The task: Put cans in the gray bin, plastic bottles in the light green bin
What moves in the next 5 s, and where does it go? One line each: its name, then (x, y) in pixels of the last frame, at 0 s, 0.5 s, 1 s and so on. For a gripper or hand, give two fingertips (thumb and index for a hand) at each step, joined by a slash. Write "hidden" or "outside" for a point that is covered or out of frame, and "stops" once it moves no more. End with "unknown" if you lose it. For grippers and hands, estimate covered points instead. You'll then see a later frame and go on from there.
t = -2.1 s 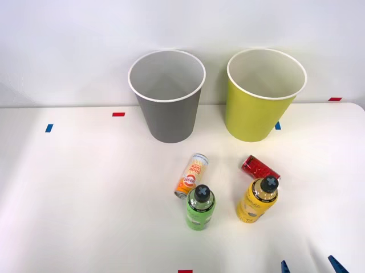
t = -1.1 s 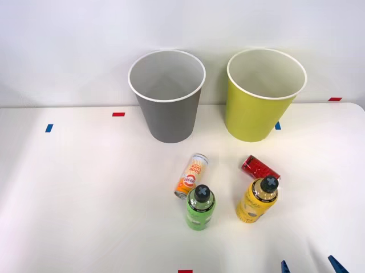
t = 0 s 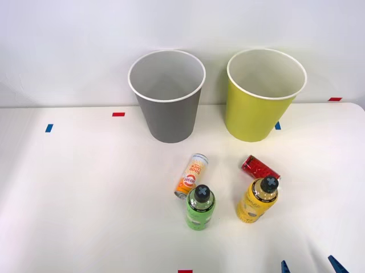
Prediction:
orange and white can: (192, 176) (192, 176) (192, 176) (184, 174) (178, 174) stops
human hand: outside outside (222, 170)/(208, 155) (204, 173)/(188, 163) (197, 170)/(179, 162) (210, 162)/(192, 147) (285, 148)/(271, 134) outside outside outside outside

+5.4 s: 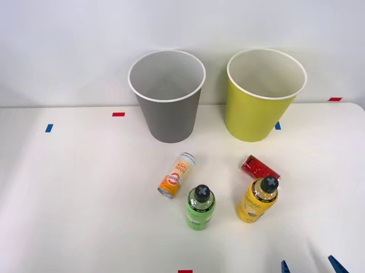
yellow plastic bottle: (257, 200) (257, 200) (257, 200) (257, 200) (257, 200) (257, 200) (257, 200) (256, 201) (258, 195) (261, 153) (270, 92)
robot's right gripper: (286, 264)/(329, 259) (285, 265)/(328, 261) (280, 248)/(321, 246) (269, 238)/(313, 233) (256, 221)/(297, 213) (234, 203)/(272, 193) (228, 187)/(264, 177) (238, 183)/(255, 179) (245, 175)/(255, 173) (245, 134)/(257, 132) (255, 72)/(268, 71)

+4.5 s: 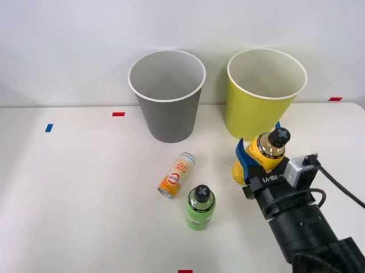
yellow plastic bottle: (260, 158) (269, 96) (279, 50) (279, 33) (274, 28) (259, 80) (255, 95) (254, 97) stops
robot's right gripper: (245, 138)/(257, 136) (255, 74)/(268, 74) (264, 28)/(276, 29) (270, 13)/(281, 14) (263, 15)/(274, 15) (252, 13)/(284, 15) (249, 11)/(289, 13) (275, 32)/(320, 34) (314, 108)/(357, 115) (314, 145)/(356, 153) (308, 159)/(351, 168)

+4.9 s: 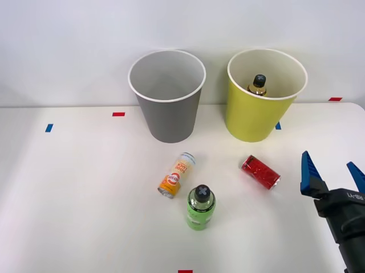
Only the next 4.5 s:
robot's right gripper: (308, 155)/(349, 165) (312, 179)/(361, 186) (306, 198)/(353, 206) (291, 220)/(336, 225) (289, 230)/(334, 234) (294, 231)/(340, 235) stops

